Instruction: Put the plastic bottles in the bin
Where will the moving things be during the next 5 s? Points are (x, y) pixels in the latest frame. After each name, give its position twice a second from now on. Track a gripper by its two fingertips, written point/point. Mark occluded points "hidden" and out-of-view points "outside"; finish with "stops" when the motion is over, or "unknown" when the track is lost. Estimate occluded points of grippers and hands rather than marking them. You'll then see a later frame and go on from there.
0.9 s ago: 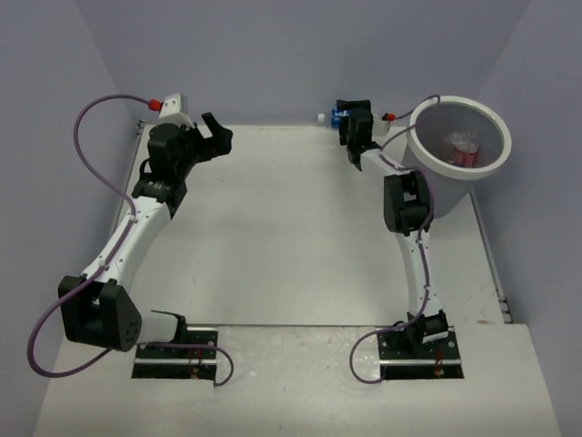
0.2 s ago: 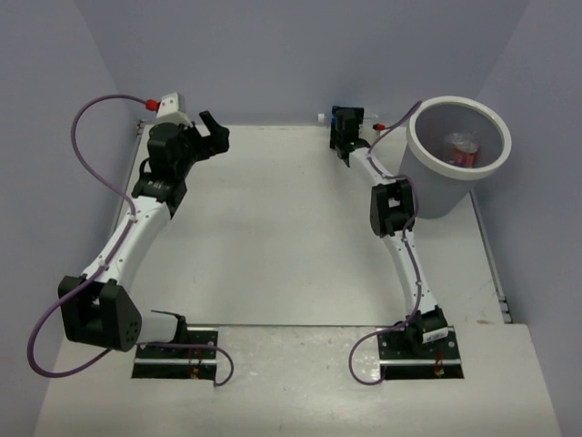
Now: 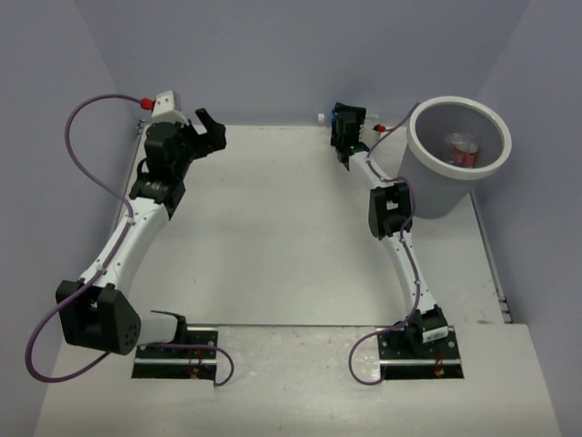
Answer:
clear plastic bottle with blue label: (348, 118) (354, 117) (347, 112) (315, 103) (314, 100) (337, 101) (499, 112) hidden hidden (488, 198) (488, 198)
grey bin with white rim: (454, 156) (459, 158) (476, 173) (483, 187) stops
clear plastic bottle with red label: (463, 153) (467, 156) (479, 166) (482, 176) (480, 177) (480, 177) hidden hidden hidden (478, 176) (478, 176)
robot's left gripper: (193, 135)/(223, 126) (178, 130)/(209, 119) (185, 136)/(214, 126) (188, 158)/(217, 148) (180, 163)/(210, 154) (182, 173)/(212, 165) (187, 176)/(216, 169) (187, 179)/(216, 171) (188, 180)/(217, 173) (190, 193)/(219, 185) (187, 208)/(216, 198)
robot's right gripper: (338, 106)/(336, 129) (344, 114)/(343, 123) (336, 122)/(339, 131) (298, 112)/(303, 119) (256, 129)/(265, 130) (330, 130)/(346, 128) (483, 143)/(501, 152) (472, 146)/(510, 167) (444, 142)/(483, 158) (346, 196)/(380, 197) (334, 224)/(363, 227)

